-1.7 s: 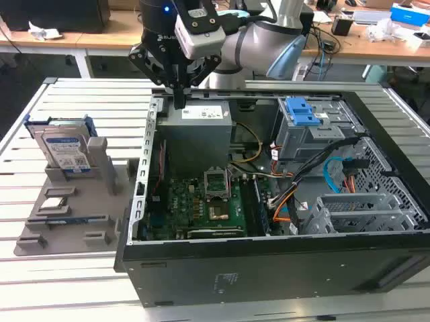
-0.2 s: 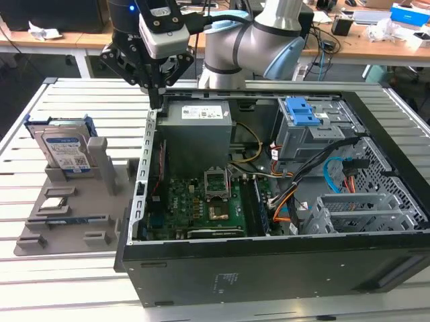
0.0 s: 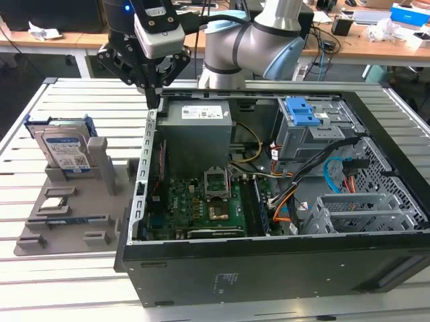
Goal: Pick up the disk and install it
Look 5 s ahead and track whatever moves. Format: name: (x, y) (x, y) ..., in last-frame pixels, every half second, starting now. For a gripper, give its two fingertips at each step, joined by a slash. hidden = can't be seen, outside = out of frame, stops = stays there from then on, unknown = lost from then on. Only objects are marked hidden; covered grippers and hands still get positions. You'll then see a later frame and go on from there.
black two-finger gripper: (150, 108)/(156, 107) (145, 108)/(151, 107) (138, 108)/(144, 107) (132, 108)/(138, 107) (125, 108)/(131, 107) (117, 108)/(123, 107) (110, 108)/(116, 107) (106, 108)/(112, 107) (101, 108)/(107, 107) (97, 108)/(103, 107) (92, 108)/(98, 107)

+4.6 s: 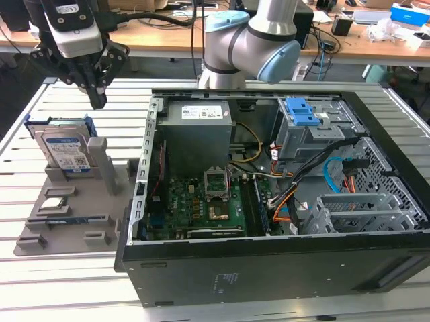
black two-finger gripper: (96, 108)/(102, 107) (92, 108)/(98, 107) (87, 108)/(93, 107) (82, 108)/(89, 107) (77, 108)/(83, 107) (70, 108)/(76, 106) (64, 108)/(70, 106) (58, 108)/(64, 106) (52, 108)/(58, 106) (46, 108)/(52, 106) (40, 107)/(46, 106)

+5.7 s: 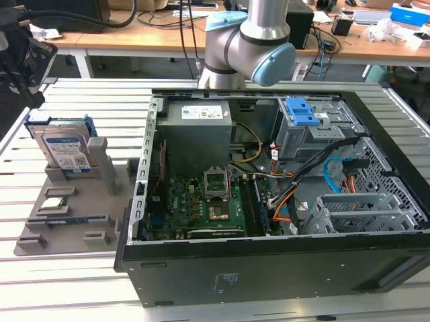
black two-finger gripper: (33, 107)/(39, 106) (28, 107)/(34, 106) (22, 107)/(28, 105) (16, 107)/(22, 105) (11, 107)/(17, 105) (6, 107)/(12, 105) (2, 107)/(8, 105) stops

